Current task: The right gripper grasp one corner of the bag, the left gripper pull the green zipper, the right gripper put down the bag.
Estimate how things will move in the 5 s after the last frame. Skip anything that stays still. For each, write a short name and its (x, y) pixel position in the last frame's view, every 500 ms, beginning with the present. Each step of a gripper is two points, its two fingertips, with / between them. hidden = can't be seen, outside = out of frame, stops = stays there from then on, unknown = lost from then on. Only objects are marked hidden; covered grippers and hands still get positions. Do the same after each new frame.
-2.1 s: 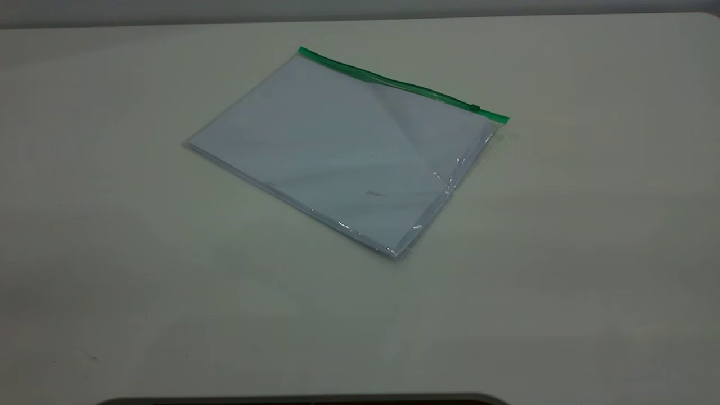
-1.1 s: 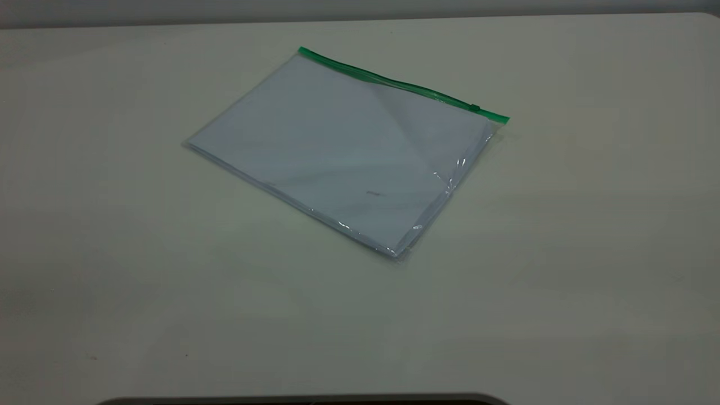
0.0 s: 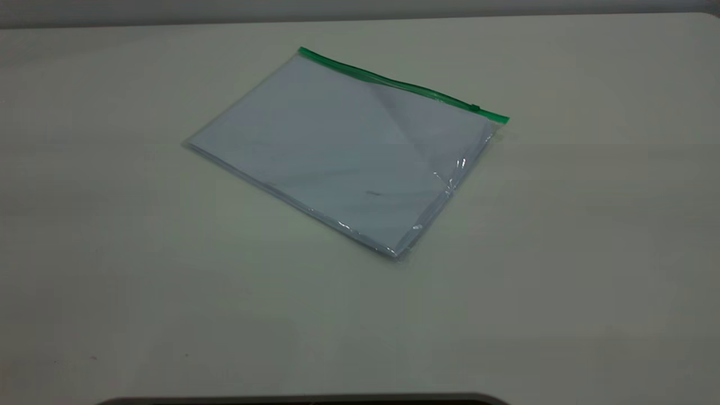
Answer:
clear plastic bag with green zipper: (350, 147) (350, 147) (350, 147) (350, 147) (350, 147) (350, 147) (350, 147) (349, 147) (345, 143) (323, 148) (303, 225)
robot's left gripper: outside outside outside outside (58, 14)/(111, 19) (59, 13)/(112, 18) (60, 12)/(112, 17) (61, 8)/(114, 13) (61, 8)/(114, 13) (65, 0)/(113, 14) outside/(198, 7)
robot's right gripper: outside outside outside (600, 68)/(642, 74) (527, 101)/(557, 108) (492, 118)/(516, 130) (483, 128)/(506, 139) (467, 129)/(487, 142) (441, 135)/(451, 140) (427, 108)/(427, 108) (407, 151)/(408, 152)

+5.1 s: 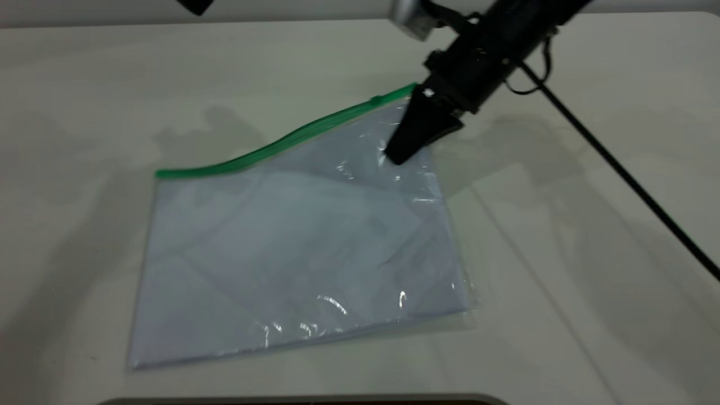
clear plastic bag with green zipper: (299, 237) (260, 206) (243, 180) (243, 182) (246, 185) (246, 183) (246, 180) (247, 180) (251, 177) (299, 168) (300, 167)
robot's left gripper: outside/(210, 6) outside/(266, 1) (251, 25)/(272, 44) (286, 21)/(302, 44) (306, 30)/(316, 57) (311, 31)/(318, 52) (313, 33)/(318, 45) (320, 31)/(321, 33) (320, 33)/(321, 35) (317, 24)/(318, 27) (315, 25)/(316, 27)
robot's right gripper: (396, 155)/(397, 155) (333, 105)/(334, 105) (320, 89)/(320, 89) (327, 97)/(327, 96) (328, 98)/(328, 98) (328, 94)/(328, 93) (328, 87)/(328, 86) (328, 87)/(328, 86) (333, 80)/(333, 79) (354, 50)/(354, 50) (353, 47)/(353, 46)

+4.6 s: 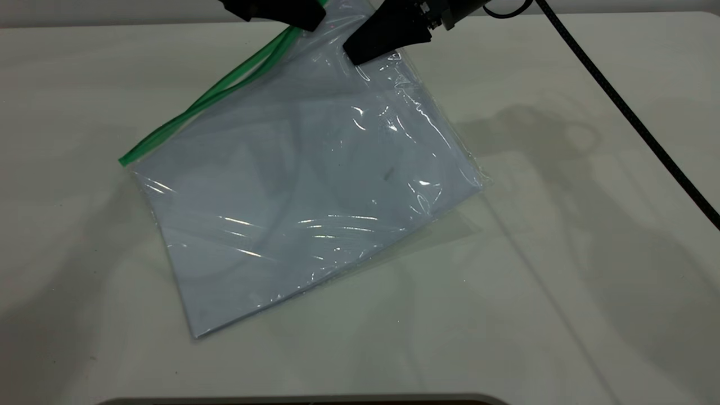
clear plastic bag with green zipper: (299, 168) (301, 166) (304, 166) (308, 165) (318, 154) (331, 139) (335, 137) (337, 138) (333, 144) stops
robot's left gripper: (316, 24)/(317, 27) (315, 25)/(316, 27) (315, 25)/(316, 27) (311, 30)/(312, 33) (292, 33)/(294, 36) (259, 74)/(260, 78) (268, 53)/(271, 59) outside/(283, 3) (294, 15)/(311, 37) (308, 16)/(319, 31) (315, 22)/(316, 24)
robot's right gripper: (354, 49)/(354, 49) (352, 46)/(353, 46) (353, 45)/(354, 45) (353, 44)/(353, 44) (349, 37)/(350, 37) (370, 23)/(370, 23) (377, 19)/(378, 19) (380, 26)/(381, 26) (363, 35)/(364, 35) (363, 35)/(364, 35) (364, 22)/(364, 22)

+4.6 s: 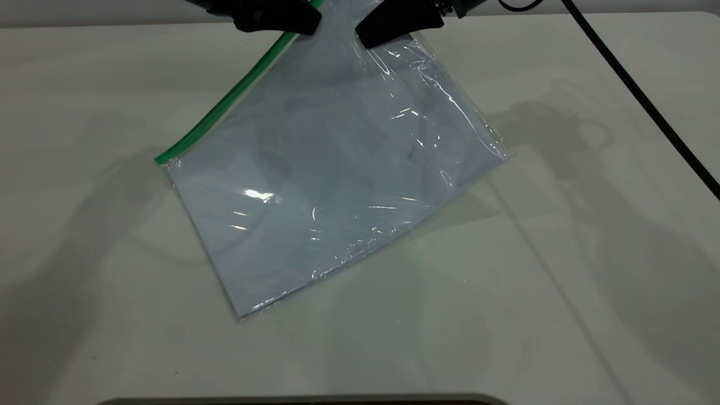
clear plastic bag with green zipper: (327, 152) (334, 146) (340, 140) (344, 139) (348, 149) (353, 150) (359, 140) (365, 131) (384, 147) (403, 164) (413, 172)
robot's left gripper: (309, 18)/(318, 29) (315, 24)/(316, 25) (308, 42)/(309, 44) (285, 69)/(286, 71) (251, 120)/(251, 122) (231, 147)/(231, 149) (203, 166)/(203, 169) (201, 164)/(201, 167) (187, 173)/(186, 179) (217, 151)/(225, 169) outside
robot's right gripper: (363, 35)/(364, 35) (364, 21)/(365, 21) (378, 15)/(378, 15) (384, 9)/(384, 9) (387, 12)/(387, 12) (387, 13)/(387, 13) (385, 10)/(385, 10) outside outside outside outside

